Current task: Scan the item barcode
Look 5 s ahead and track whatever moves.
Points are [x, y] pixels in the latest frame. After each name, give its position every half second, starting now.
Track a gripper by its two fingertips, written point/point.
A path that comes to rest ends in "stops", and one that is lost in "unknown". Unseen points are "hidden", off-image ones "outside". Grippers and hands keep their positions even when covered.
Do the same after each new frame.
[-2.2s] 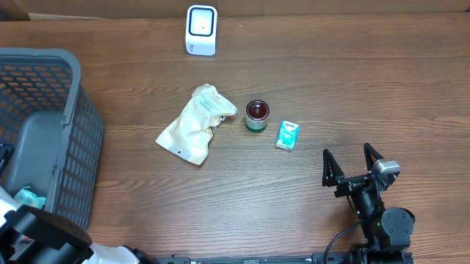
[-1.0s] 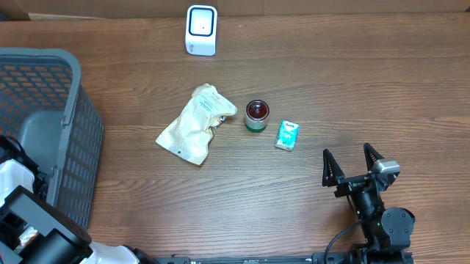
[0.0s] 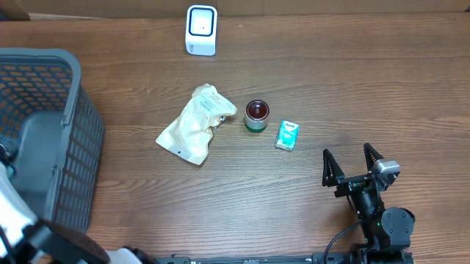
teal wipes packet: [4, 169] [33, 90] [127, 92] [218, 135] [236, 157] [240, 161] stops
robot's left gripper: [0, 150]/[1, 149] outside [159, 108]/[160, 108] [228, 150]/[229, 151] [228, 141]/[249, 149] [138, 86]/[168, 80] outside/[11, 146] [11, 218]/[34, 186] [13, 232]/[43, 204] [23, 237]/[54, 212] [34, 236]/[57, 217]

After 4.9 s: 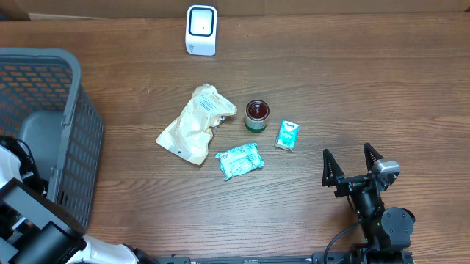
orange tissue pack: hidden hidden hidden hidden [9, 115] [142, 84] [251, 130] [272, 147] [277, 155] [282, 163] [283, 164]
robot's left gripper: [30, 237]/[56, 216] [39, 233]/[60, 214] [44, 221]/[49, 216] [35, 207]/[36, 206] [2, 99]/[3, 98] [152, 71]/[153, 71] [259, 119]/[260, 119] [278, 139]/[279, 139] [281, 154]/[282, 155] [269, 150]/[302, 155] [242, 116]/[278, 121]

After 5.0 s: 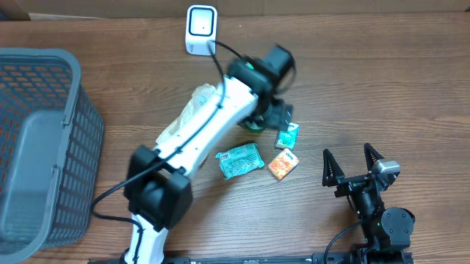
grey plastic basket: [44, 150] [44, 150] [44, 150] [44, 150] [36, 153] [25, 159] [17, 168] [11, 179] [5, 190] stops
robot's left gripper: [242, 116]/[278, 121] [154, 73]/[195, 69] [109, 83]/[151, 76] [104, 115]/[142, 108] [80, 108]/[122, 103] [45, 116]/[82, 108] [55, 141]/[86, 128] [11, 154]/[44, 136] [72, 95]/[104, 90] [76, 93]/[119, 90] [76, 93]/[119, 90]

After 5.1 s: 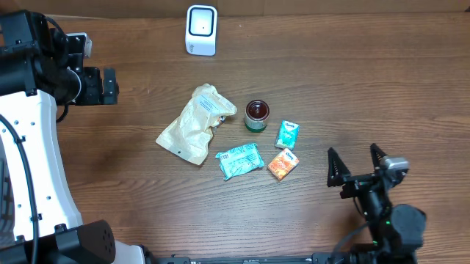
brown jar with green lid: [256, 116] [256, 116] [256, 116] [256, 116] [256, 116] [257, 116] [257, 117] [256, 120] [248, 131] stops
robot's right gripper: [333, 149]/[370, 144] [331, 126]/[369, 126] [318, 91]/[350, 99] [264, 96]/[297, 102] [252, 105]/[285, 105] [241, 117]/[269, 110] [248, 118]/[267, 112] [251, 129]/[260, 112] [248, 141]/[249, 120] [234, 135]/[253, 112] [234, 129]/[268, 126]

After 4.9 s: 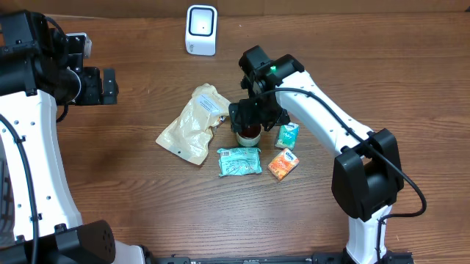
brown jar with green lid: [248, 131] [248, 131] [245, 124] [246, 128] [248, 136] [248, 136] [249, 136] [246, 121] [240, 96] [234, 70] [234, 59]
robot's right gripper: [234, 130]/[267, 126] [238, 130]/[266, 131] [242, 130]/[262, 127] [238, 135]/[248, 113] [234, 138]/[249, 109] [235, 128]/[265, 117] [239, 129]/[268, 132] [240, 135]/[265, 140] [244, 135]/[266, 139] [224, 74]/[245, 83] [236, 47]/[249, 71]

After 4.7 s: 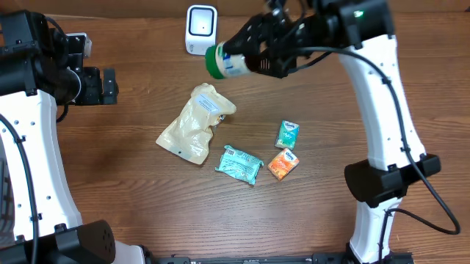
brown jar with green lid: [231, 60] [235, 59] [240, 44] hidden hidden hidden [201, 5] [211, 13] [240, 31] [268, 48] [315, 66]
robot's right gripper: [229, 51]/[245, 66] [236, 46]/[247, 71] [238, 39]/[252, 61] outside outside outside [199, 11]/[216, 7] [196, 15]/[214, 11] outside [267, 52]/[289, 49] [336, 66]/[358, 71]

